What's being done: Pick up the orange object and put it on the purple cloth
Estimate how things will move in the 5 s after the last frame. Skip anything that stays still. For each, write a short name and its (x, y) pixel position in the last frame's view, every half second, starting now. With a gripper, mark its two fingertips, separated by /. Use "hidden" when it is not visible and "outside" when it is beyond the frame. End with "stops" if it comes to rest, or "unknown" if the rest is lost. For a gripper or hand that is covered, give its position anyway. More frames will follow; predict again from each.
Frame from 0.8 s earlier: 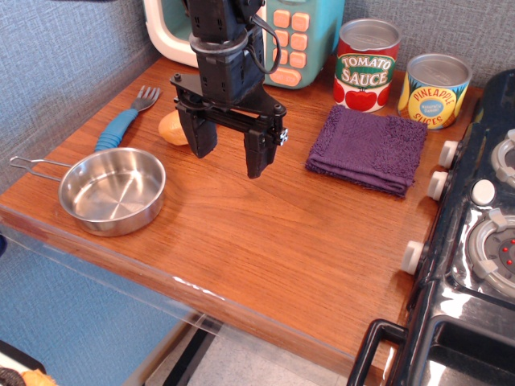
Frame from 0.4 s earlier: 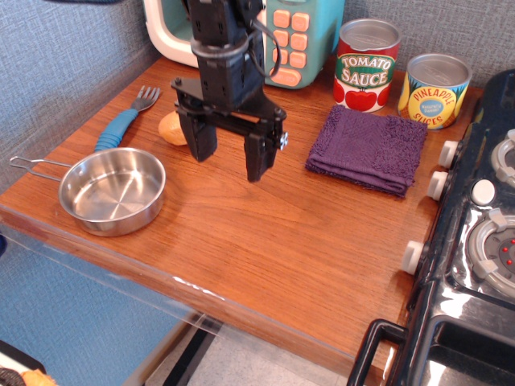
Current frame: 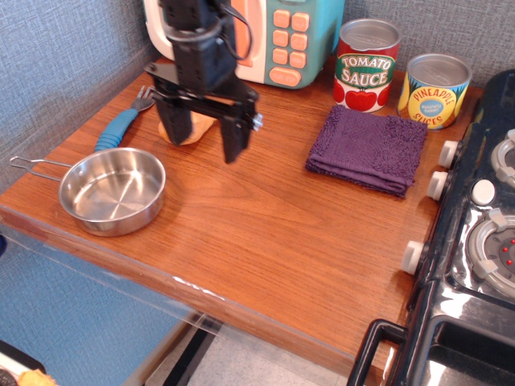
orange toy chicken drumstick: (190, 125) (190, 125) (190, 125) (190, 125) (190, 125) (191, 135) (196, 144) (197, 144) (188, 147) (185, 149) (184, 149)
black robot gripper: (179, 142)/(231, 161) (136, 131)/(187, 143) (93, 121)/(144, 125) (95, 120)/(147, 123) (141, 92)/(194, 99) (175, 99)/(225, 110) (192, 114)/(232, 126) (193, 114)/(235, 126) (178, 128)/(224, 136) (175, 134)/(212, 140) (178, 135)/(201, 139)

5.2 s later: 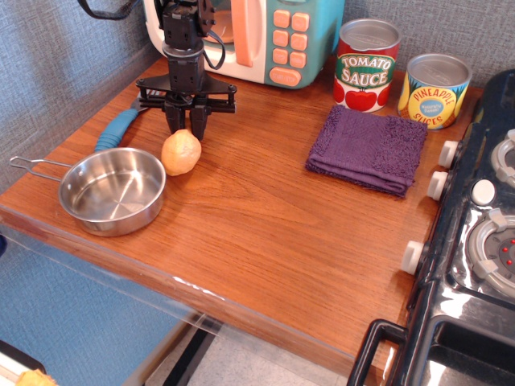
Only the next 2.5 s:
orange toy chicken drumstick: (182, 149) (244, 108) (332, 102) (366, 124) (373, 140) (388, 138)
black robot gripper: (177, 135)/(197, 139) (233, 93)/(256, 90) (320, 89)/(343, 90) (351, 112)/(374, 113) (351, 124)/(378, 124) (332, 100)/(393, 101)

